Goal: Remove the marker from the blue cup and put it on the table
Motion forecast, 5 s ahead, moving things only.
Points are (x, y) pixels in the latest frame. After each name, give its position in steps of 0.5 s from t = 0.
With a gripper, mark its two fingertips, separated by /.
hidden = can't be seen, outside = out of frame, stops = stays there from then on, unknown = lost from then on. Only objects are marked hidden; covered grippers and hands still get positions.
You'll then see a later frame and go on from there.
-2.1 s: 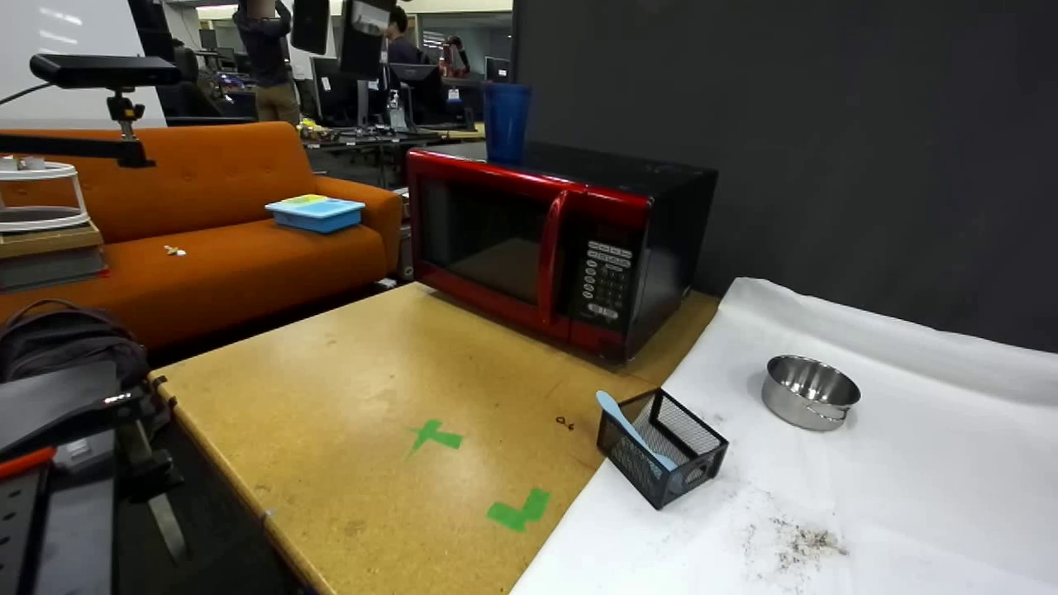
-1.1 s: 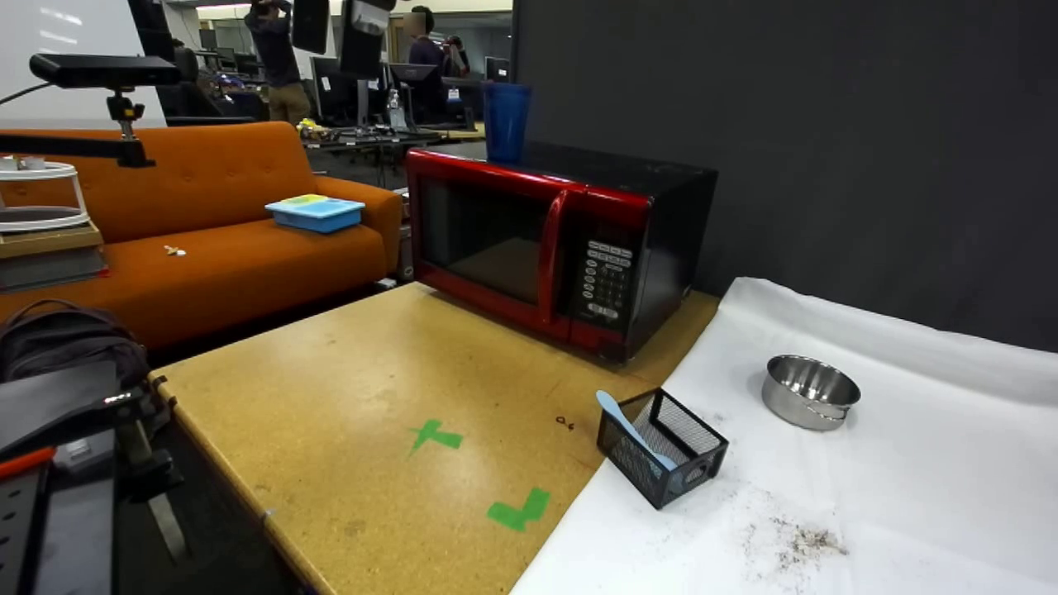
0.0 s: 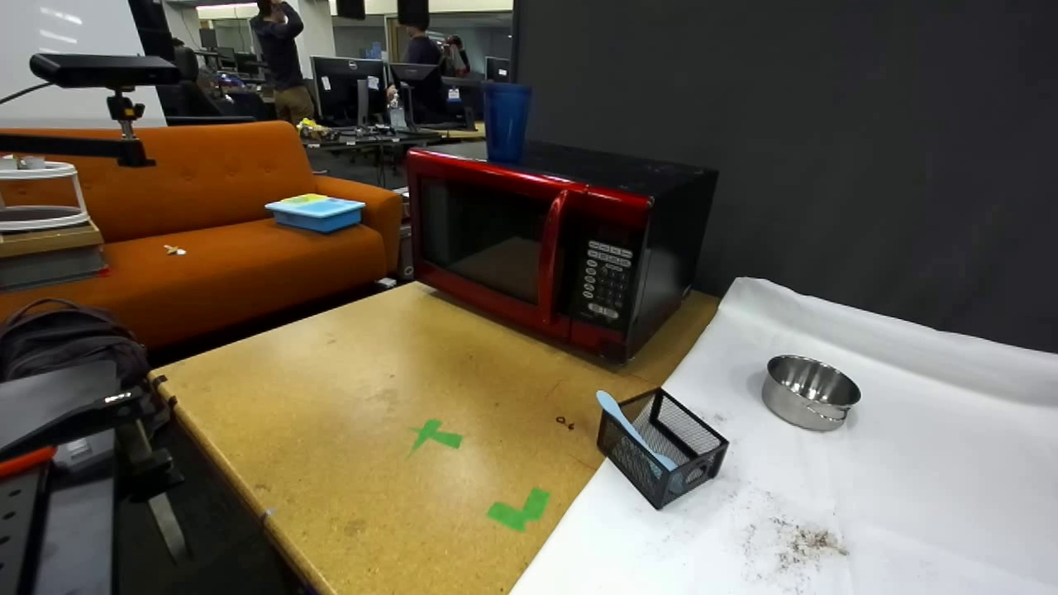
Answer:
gripper: (419, 22)/(358, 17) outside (460, 4)/(407, 1) outside outside/(444, 1) (488, 5)/(441, 7) (493, 29)/(451, 28) (501, 49)/(461, 47) (512, 58)/(474, 56) (507, 73)/(471, 70) (506, 77)/(473, 74)

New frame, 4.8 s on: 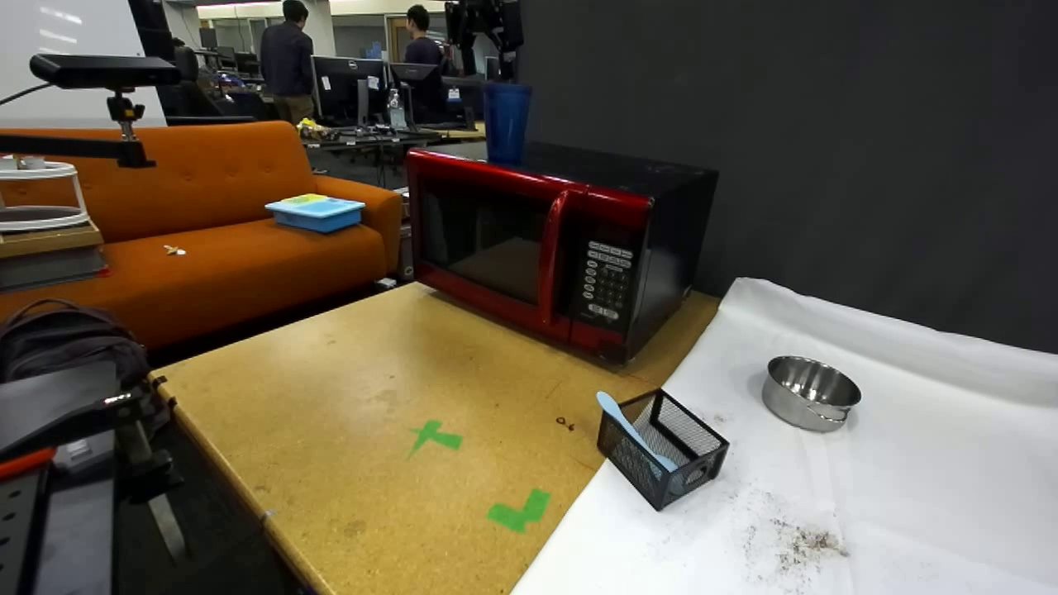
red and white marker: hidden hidden hidden hidden hidden hidden hidden hidden (505, 41) (509, 38) (481, 83)
gripper: (507, 76)/(472, 74) (502, 79)/(479, 77) (495, 76)/(490, 75) (501, 77)/(486, 75) (502, 83)/(490, 82) (503, 94)/(490, 92) (502, 94)/(496, 93) (505, 79)/(499, 78) outside outside (523, 53)/(516, 54)

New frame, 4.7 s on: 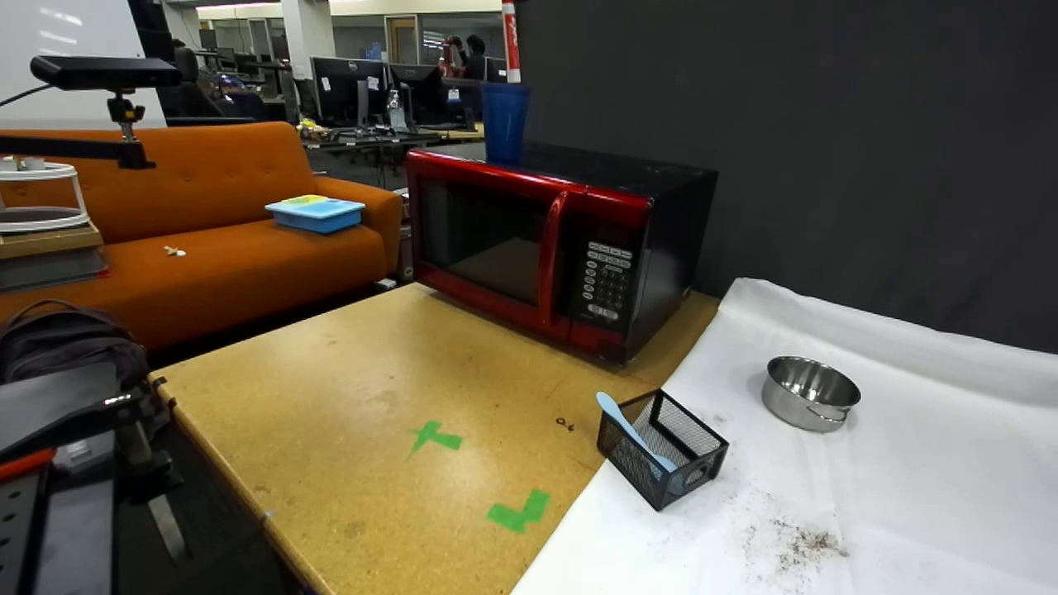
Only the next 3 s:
red and white marker: (511, 36) (455, 123) (399, 210) (389, 276) (408, 327) (442, 348) (477, 369)
gripper: outside/(517, 1) (504, 110)/(498, 108) (421, 208)/(416, 203) (399, 255)/(394, 250) (432, 307)/(426, 301) (442, 341)/(434, 331) (474, 323)/(446, 298)

